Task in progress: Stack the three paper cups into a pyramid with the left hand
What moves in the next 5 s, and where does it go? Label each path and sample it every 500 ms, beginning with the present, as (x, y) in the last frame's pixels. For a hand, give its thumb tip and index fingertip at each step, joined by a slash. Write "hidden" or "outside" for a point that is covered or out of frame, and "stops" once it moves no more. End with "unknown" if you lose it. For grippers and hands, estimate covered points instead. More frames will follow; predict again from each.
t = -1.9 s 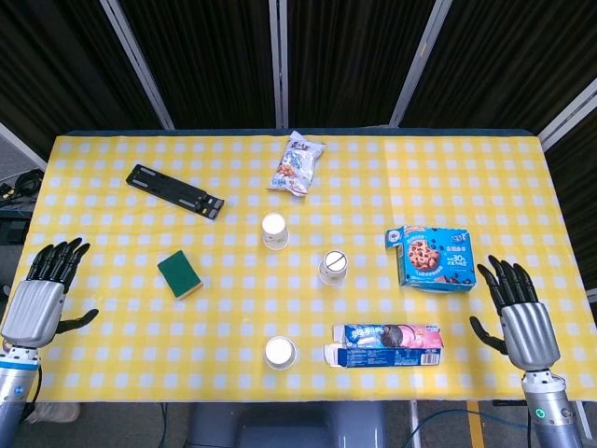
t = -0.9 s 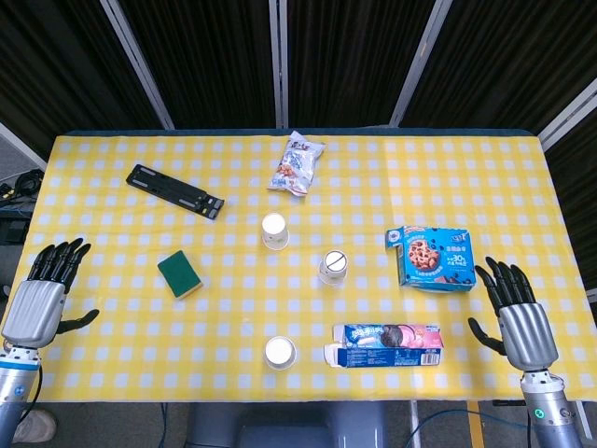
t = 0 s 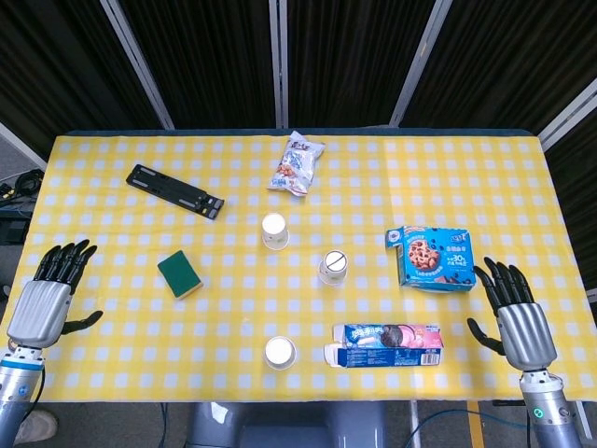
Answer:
white paper cup: (280, 353) (280, 353) (280, 353) (280, 353) (280, 353) (280, 353) (280, 353) (278, 351) (278, 316) (293, 284) (302, 269)
left robot hand: (102, 313)/(96, 246) (107, 315)/(104, 249) (134, 311)/(141, 246) (177, 323)/(200, 275) (214, 339)/(248, 300) (238, 352)/(278, 313) (253, 358)/(294, 323) (259, 358)/(291, 329) (262, 324)/(287, 294) (279, 290)/(301, 259) (288, 276)/(310, 245)
right robot hand: (469, 319)/(474, 267) (467, 321)/(472, 269) (474, 318)/(481, 265) (477, 316)/(486, 262) (482, 314)/(492, 260) (486, 312)/(499, 258) (488, 312)/(502, 258) (490, 311)/(506, 257) (497, 306)/(514, 251) (506, 300)/(526, 246) (509, 298)/(530, 245)

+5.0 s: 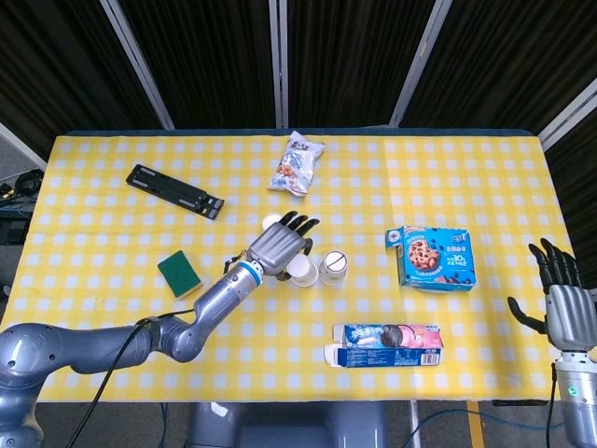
white paper cup: (274, 231) (274, 231) (274, 231) (274, 231) (274, 231) (274, 231) (271, 231) (284, 224) (311, 241) (315, 252) (317, 257)
left robot hand: (288, 276)/(310, 245) (289, 274)/(310, 243) (276, 262)/(307, 215) (248, 243)/(276, 196) (252, 241)/(277, 198) (260, 238)/(281, 203) (259, 234)/(276, 206) (270, 226)/(285, 198) (294, 244)/(316, 217) (301, 254)/(323, 226) (303, 258)/(326, 231)

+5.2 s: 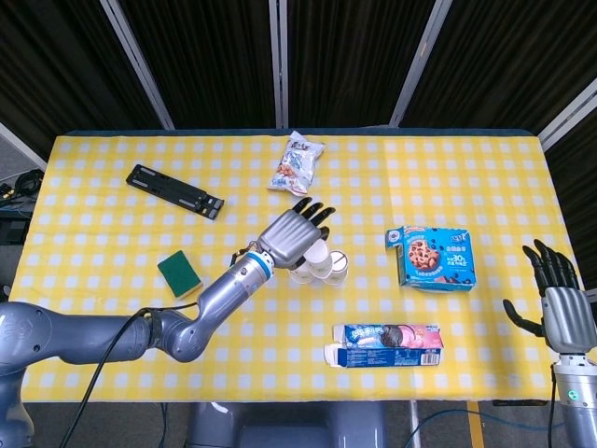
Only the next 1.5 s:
left robot hand: (304, 259)/(327, 232) (302, 258)/(334, 212) (244, 262)/(268, 209) (170, 291)/(178, 234)
right robot hand: (505, 301)/(523, 246) (505, 301)/(523, 246) (503, 303)/(521, 248) (496, 307)/(510, 253)

